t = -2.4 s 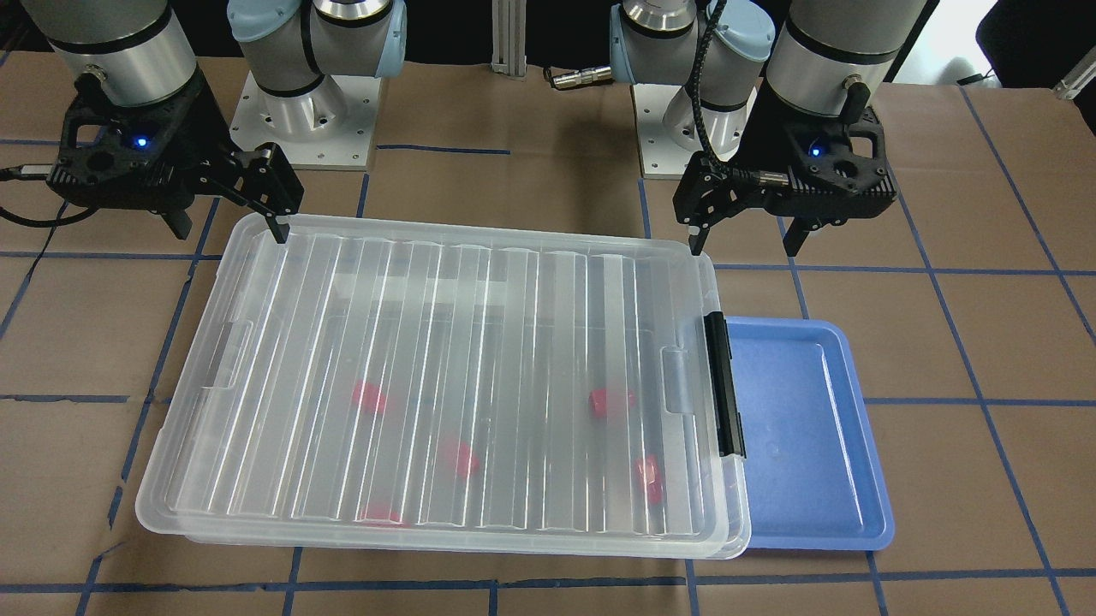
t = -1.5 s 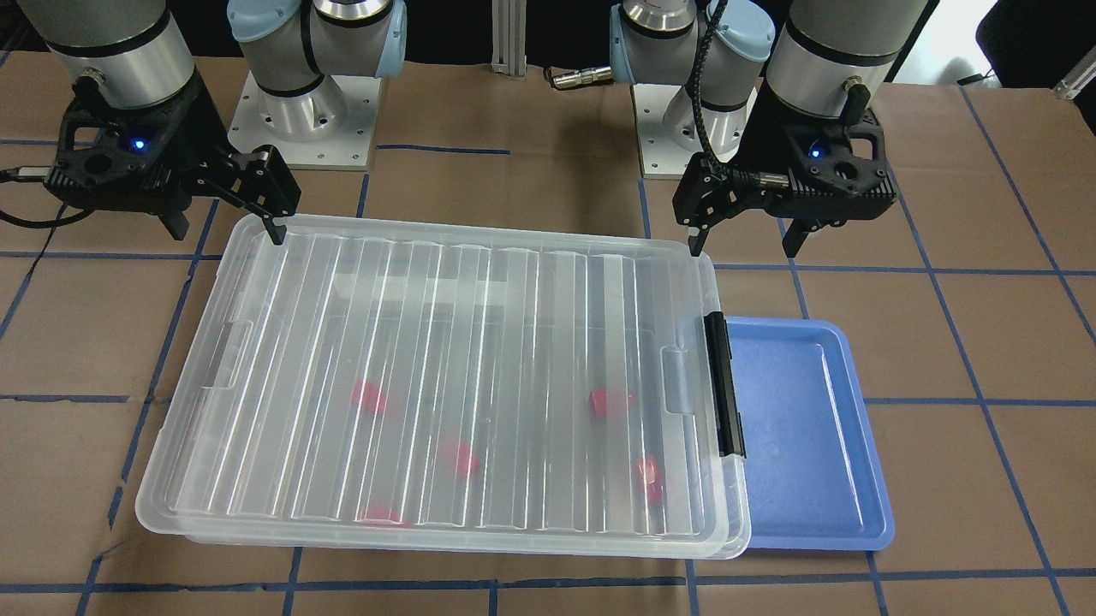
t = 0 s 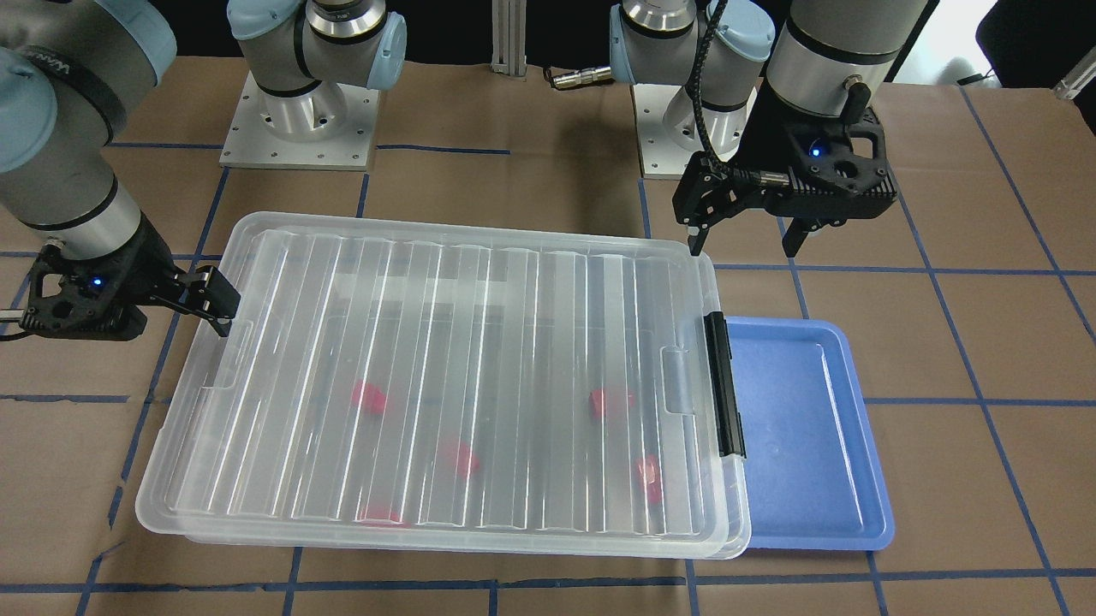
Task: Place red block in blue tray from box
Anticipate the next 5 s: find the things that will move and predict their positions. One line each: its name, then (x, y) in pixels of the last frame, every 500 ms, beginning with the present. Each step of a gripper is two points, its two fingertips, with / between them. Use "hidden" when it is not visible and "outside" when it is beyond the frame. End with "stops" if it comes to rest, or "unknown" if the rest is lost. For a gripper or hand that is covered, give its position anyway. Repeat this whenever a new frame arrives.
clear plastic box lid: (454, 376) (440, 375) (415, 374) (366, 370) (317, 366) (278, 363) (273, 364) stops
robot's left gripper: (781, 252)/(695, 250) (782, 252)/(696, 250) (783, 254)/(697, 253) (781, 258)/(694, 250) (770, 268)/(687, 249) (755, 284)/(684, 244) (728, 318)/(679, 261) (686, 355)/(655, 291) (647, 393)/(632, 329) (621, 415)/(611, 353) (616, 425)/(606, 365)
robot's right gripper: (223, 329)/(145, 326) (219, 328)/(143, 325) (189, 326)/(112, 325) (130, 322)/(47, 322) (81, 313)/outside (46, 303)/outside (15, 299)/outside (65, 281)/outside (219, 253)/(135, 238) (289, 235)/(205, 222) (278, 236)/(193, 221)

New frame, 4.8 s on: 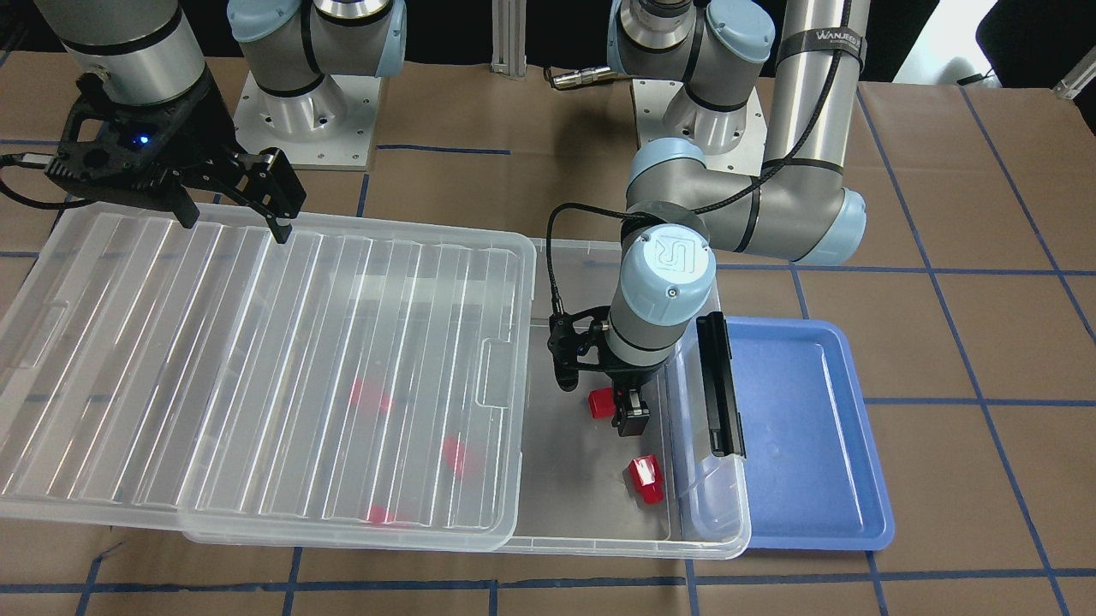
clear plastic box lid: (265, 364) (265, 364) (265, 364) (265, 364) (265, 364) (265, 364) (265, 364) (265, 364) (267, 365) (279, 366) (291, 367)
red block: (610, 402) (610, 402) (615, 394) (631, 369) (647, 343) (686, 325) (797, 334) (806, 364) (800, 394) (793, 405) (785, 416)
robot's left gripper: (618, 420)/(608, 360) (615, 426)/(605, 367) (610, 429)/(600, 373) (606, 414)/(602, 392) (618, 390)/(614, 366) (681, 339)/(672, 314) (799, 353)/(789, 327) (813, 378)/(808, 353) (794, 409)/(791, 385) (785, 428)/(782, 405) (780, 432)/(777, 408)
robot's right gripper: (283, 236)/(198, 222) (277, 236)/(192, 221) (276, 237)/(191, 222) (277, 236)/(192, 221) (273, 238)/(188, 222) (155, 247)/(66, 229) (13, 248)/outside outside outside (21, 285)/outside (43, 289)/outside

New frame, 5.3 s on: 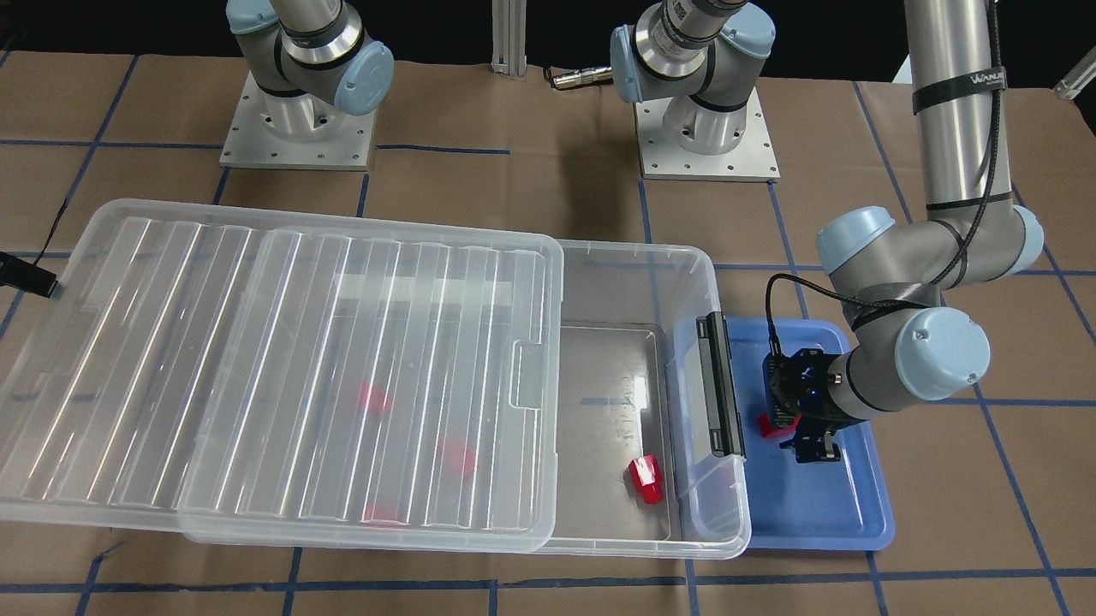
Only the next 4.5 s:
clear plastic box lid: (298, 368) (326, 370) (354, 371) (382, 373) (402, 374) (423, 374) (438, 375) stops
robot's left gripper: (783, 440)/(777, 398) (793, 425)/(778, 361) (792, 355)/(769, 287) (783, 306)/(746, 241) (804, 275)/(736, 228) (809, 250)/(726, 227) (781, 236)/(698, 235) (779, 233)/(696, 233) (781, 224)/(698, 223) (780, 220)/(697, 219)
robot's right gripper: (57, 291)/outside (92, 292)/(26, 275) (124, 294)/(57, 281) (145, 295)/(79, 284) (173, 295)/(105, 288) (195, 294)/(126, 289) (175, 281)/(97, 277) (248, 268)/(161, 267) (287, 234)/(198, 230) (288, 230)/(198, 226)

